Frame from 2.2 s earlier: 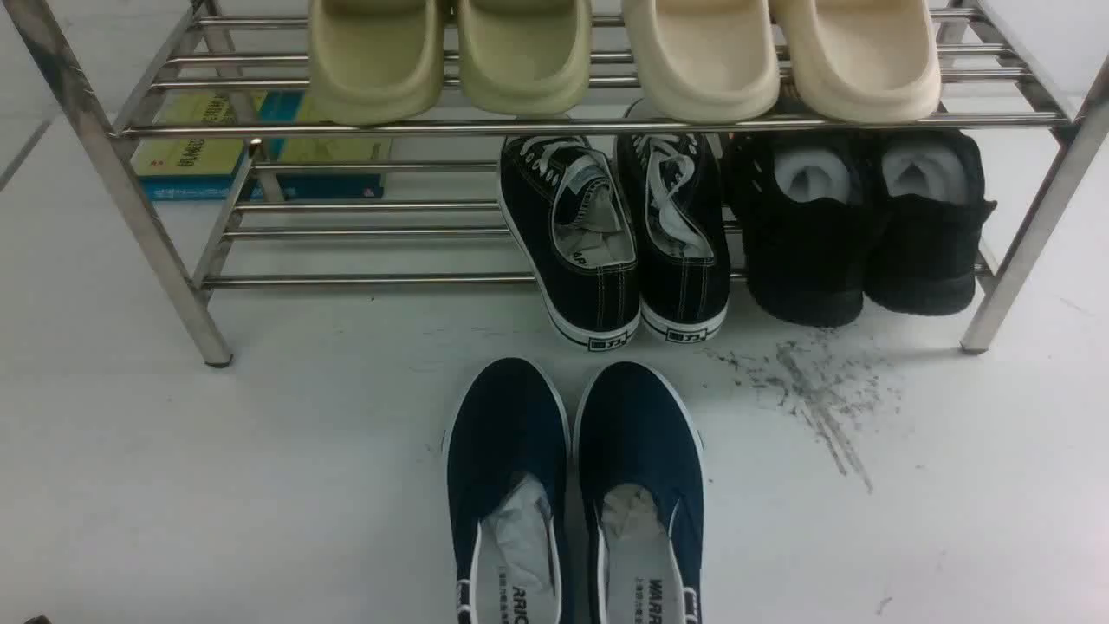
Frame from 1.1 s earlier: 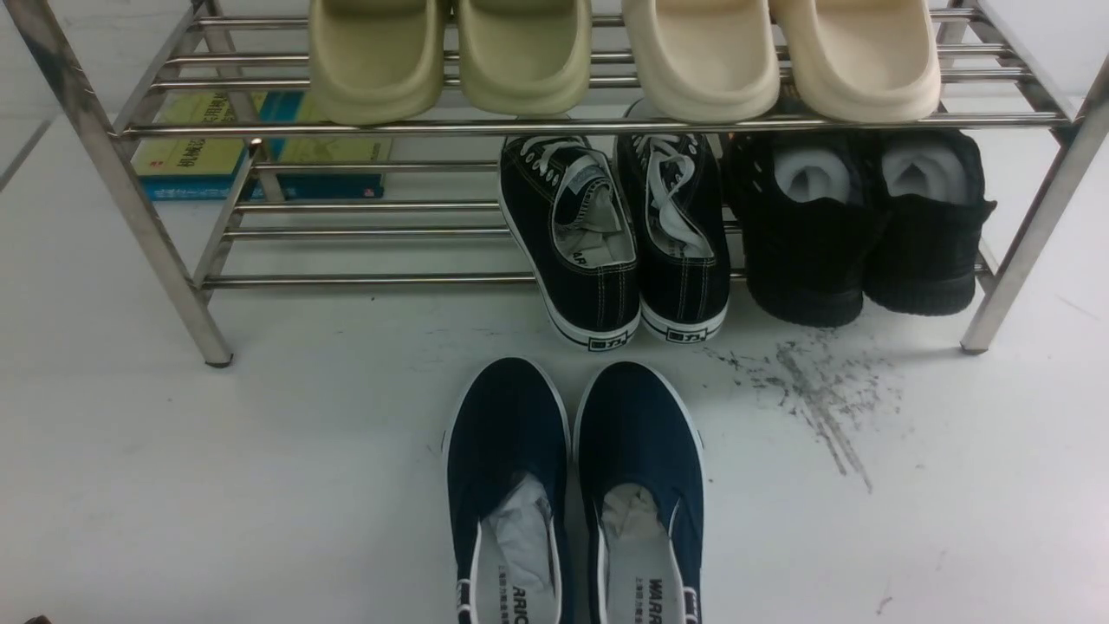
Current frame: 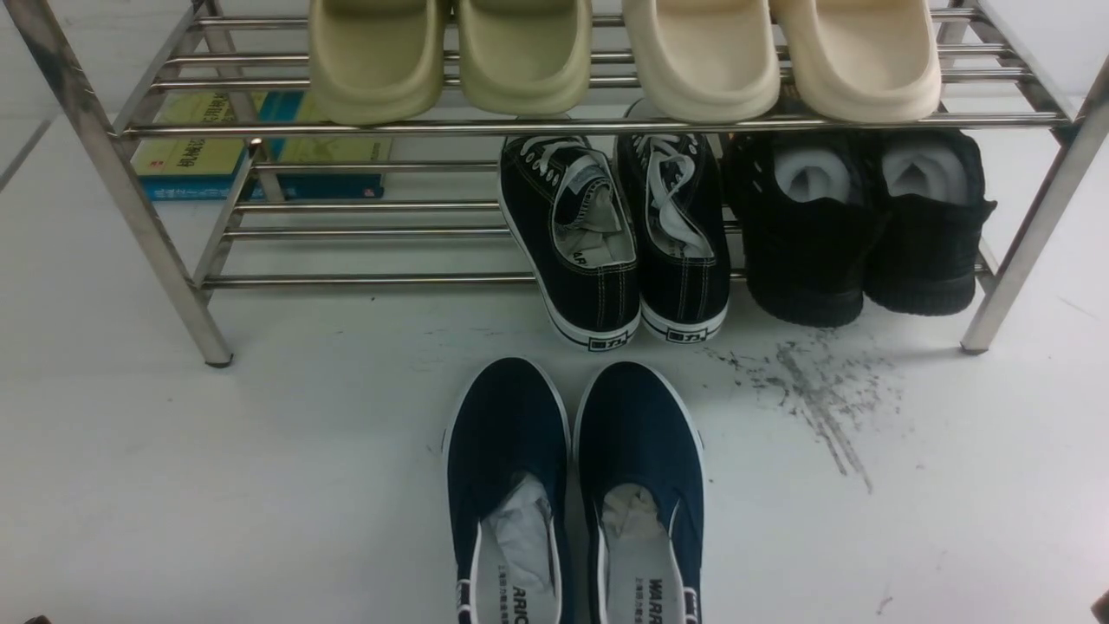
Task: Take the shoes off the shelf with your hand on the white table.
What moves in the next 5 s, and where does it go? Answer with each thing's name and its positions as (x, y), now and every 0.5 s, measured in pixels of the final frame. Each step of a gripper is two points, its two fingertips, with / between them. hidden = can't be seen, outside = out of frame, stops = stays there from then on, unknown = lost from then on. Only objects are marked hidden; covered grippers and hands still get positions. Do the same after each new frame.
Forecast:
robot's right gripper: outside (1096, 598)/(1104, 620) outside (970, 433)/(973, 433) (806, 259)/(860, 238) (760, 250)/(826, 209) (754, 241)/(815, 195) (761, 270)/(812, 218) (783, 236)/(841, 184) (779, 250)/(836, 200) (794, 254)/(818, 232)

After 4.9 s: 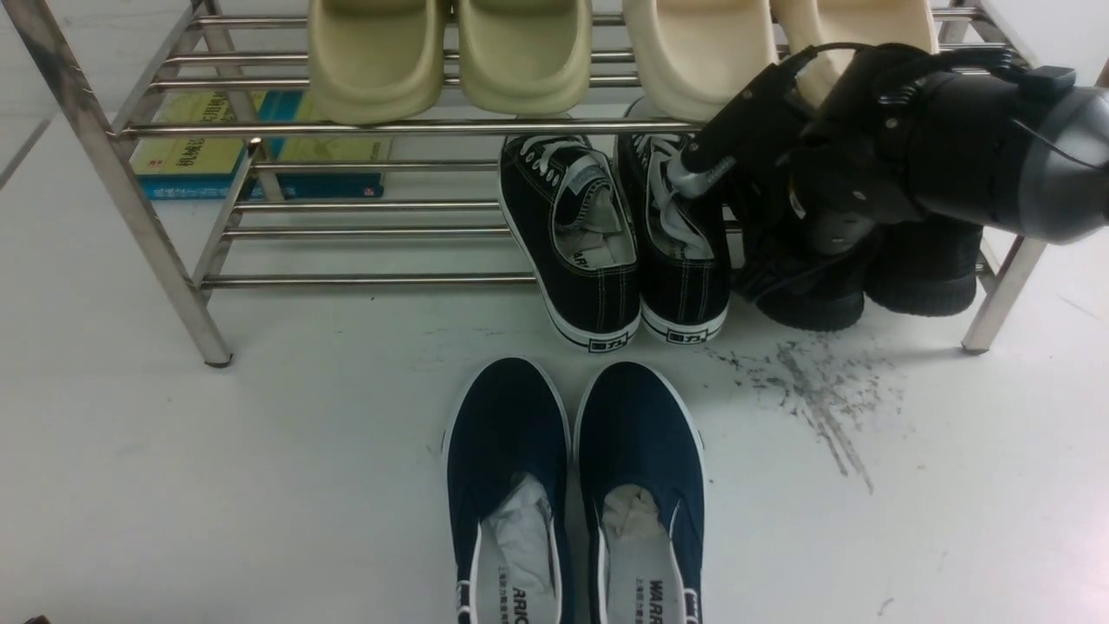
black knit sneaker: (804, 224) (827, 229) (859, 278) (892, 327) (885, 378) (852, 431) (819, 483) (795, 499) (795, 513) (802, 497) (802, 497)
robot's right gripper: (782, 263)/(824, 225) (844, 243)/(850, 237) (896, 207)/(904, 201) (994, 231)/(1003, 225) (981, 463)/(989, 458) (908, 498)/(915, 491) outside/(815, 622) outside/(763, 620) outside outside/(803, 611) outside/(811, 569)

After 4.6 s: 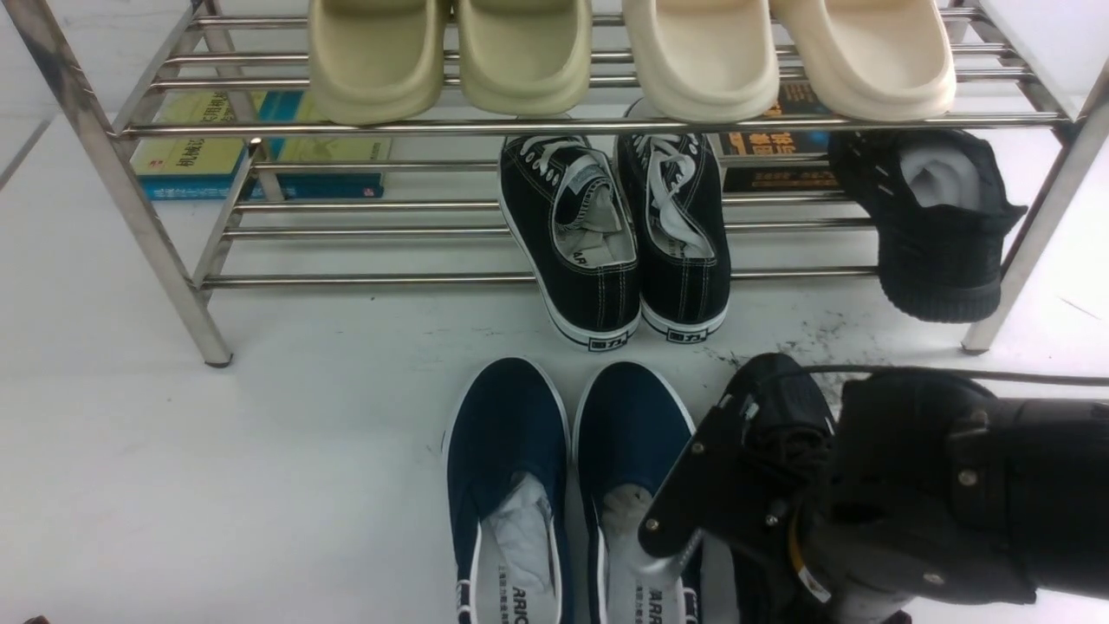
black knit sneaker: (931, 218) (931, 218) (931, 218) (931, 218) (931, 218) (931, 219) (931, 219) (932, 220) (960, 238) (991, 258) (1020, 257)
robot's right gripper: outside/(809, 596) (773, 614)/(822, 529) (950, 330)/(951, 329) (916, 240)/(950, 224) (883, 248)/(952, 201) (886, 227)/(953, 175) (880, 265)/(939, 214) (908, 240)/(920, 230) (953, 205)/(956, 203) (997, 264)/(1000, 263) (1062, 268)/(1065, 267)

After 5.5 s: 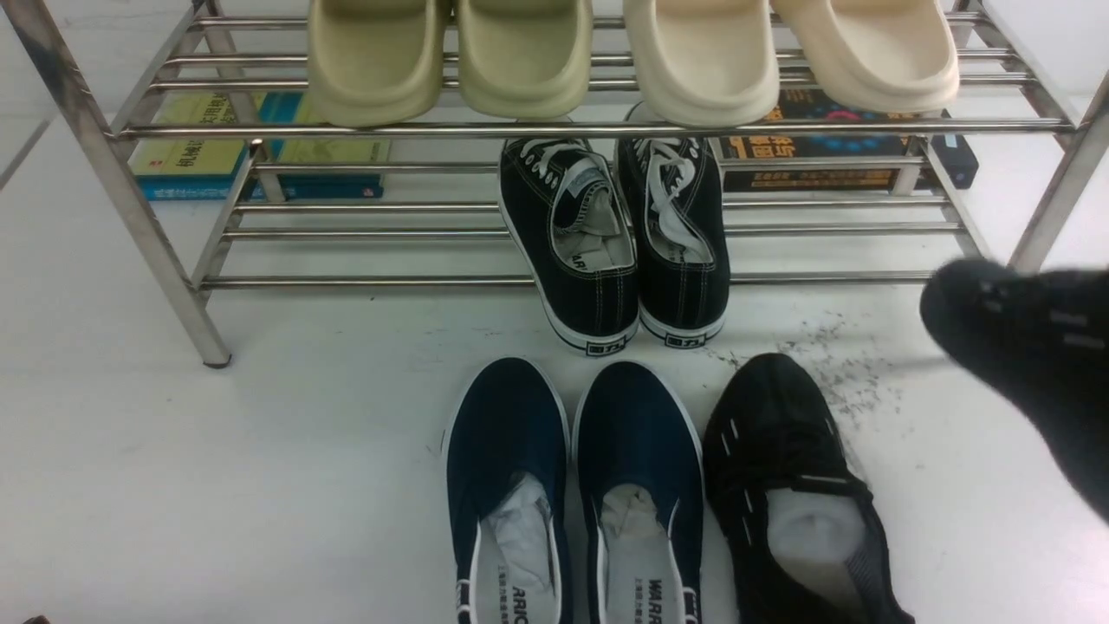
black knit sneaker: (1043, 355) (1023, 486) (997, 488) (969, 490) (954, 487) stops
robot's right gripper: outside (1044, 506)/(1047, 504) (976, 532)/(981, 529) (906, 573)/(924, 561) (923, 611)/(968, 580) (1101, 566)/outside outside outside outside outside outside

